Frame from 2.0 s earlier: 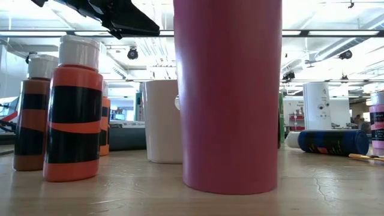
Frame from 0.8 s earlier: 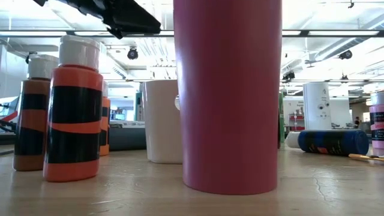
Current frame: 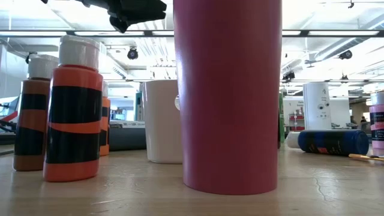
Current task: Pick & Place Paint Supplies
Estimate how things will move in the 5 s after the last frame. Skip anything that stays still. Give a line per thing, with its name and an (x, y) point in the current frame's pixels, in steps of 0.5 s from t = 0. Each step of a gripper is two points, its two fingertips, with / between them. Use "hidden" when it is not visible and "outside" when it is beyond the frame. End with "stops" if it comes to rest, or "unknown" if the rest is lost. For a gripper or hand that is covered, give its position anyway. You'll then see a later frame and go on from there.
robot's left gripper: (163, 17)/(165, 10) (163, 17)/(164, 10) (163, 18)/(164, 11) (163, 19)/(164, 11) (162, 23)/(162, 16) (150, 31)/(149, 25) (141, 30)/(138, 25) (121, 53)/(117, 47) (103, 65)/(100, 61) (92, 73)/(90, 69) (92, 83)/(89, 80)
robot's right gripper: outside outside outside outside outside outside outside outside outside/(275, 9) (281, 7)/(277, 19) (284, 14)/(280, 23)

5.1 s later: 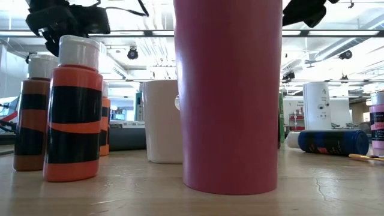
robot's left gripper: (94, 84)/(91, 82) (110, 70)/(105, 68) (136, 54)/(133, 51) (145, 49)/(143, 46) (154, 43)/(153, 40) stops
robot's right gripper: (285, 16)/(281, 25) (295, 31)/(294, 41) (313, 55)/(314, 60) (316, 47)/(314, 56) (379, 67)/(362, 79) outside outside outside outside outside (320, 7)/(320, 8)

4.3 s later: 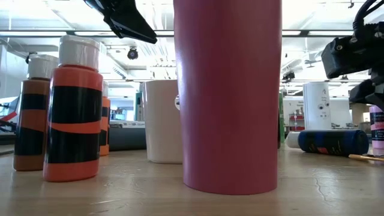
pink tumbler: (229, 93) (229, 93) (229, 93) (229, 93) (229, 93) (229, 93) (229, 93) (229, 93) (229, 93) (229, 93) (207, 95)
robot's left gripper: (154, 43)/(154, 38) (154, 43)/(154, 38) (154, 42)/(154, 38) (162, 31)/(163, 26) (166, 25)/(166, 19) (170, 16)/(171, 10) stops
robot's right gripper: outside (357, 48)/(357, 49) outside outside outside outside outside outside outside outside/(204, 1) outside/(202, 15)

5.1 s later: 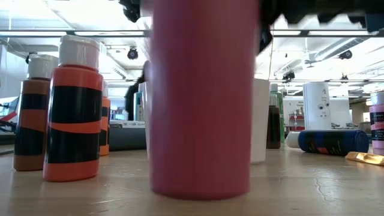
pink tumbler: (202, 96) (195, 98) (188, 100) stops
robot's left gripper: (171, 15)/(171, 9) (169, 18)/(170, 13) (159, 36)/(158, 32) (139, 59)/(140, 57) (129, 78)/(131, 77) (144, 64)/(147, 63) (151, 58)/(153, 58) (158, 56)/(161, 55) (157, 60)/(160, 60) (156, 63)/(159, 62) (154, 64)/(157, 64)
robot's right gripper: outside/(203, 0) outside (285, 13)/(280, 23) (289, 42)/(290, 47) (286, 60)/(292, 63) (283, 70)/(291, 73) (260, 48)/(263, 53) (246, 56)/(245, 59) (245, 79)/(244, 81) (242, 84)/(241, 86) (242, 90)/(242, 93)

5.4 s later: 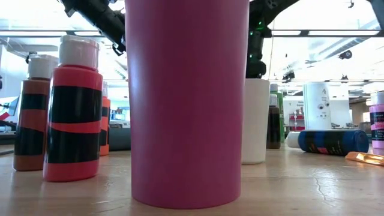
robot's left gripper: (153, 66)/(156, 65) (153, 66)/(156, 65) (153, 66)/(156, 65) (153, 66)/(156, 65) (153, 66)/(156, 65) (153, 66)/(156, 65) (153, 66)/(156, 65) (152, 67)/(155, 66) (153, 66)/(156, 65) (161, 59)/(163, 55) (176, 1)/outside
robot's right gripper: (244, 108)/(243, 109) (241, 121)/(240, 123) (242, 132)/(241, 133) (243, 141)/(242, 141) (244, 142)/(243, 142) (245, 141)/(245, 141) (242, 128)/(242, 128) (237, 92)/(237, 92) (243, 40)/(243, 40) (241, 8)/(241, 8) outside

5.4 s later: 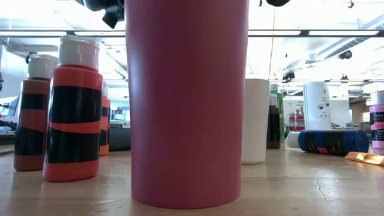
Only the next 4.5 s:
robot's left gripper: (177, 8)/outside (187, 3)/outside outside outside (205, 8)/(205, 8) (206, 9)/(206, 9) (206, 9)/(206, 8) (206, 11)/(206, 10) (205, 14)/(206, 12) (190, 13)/(192, 10)

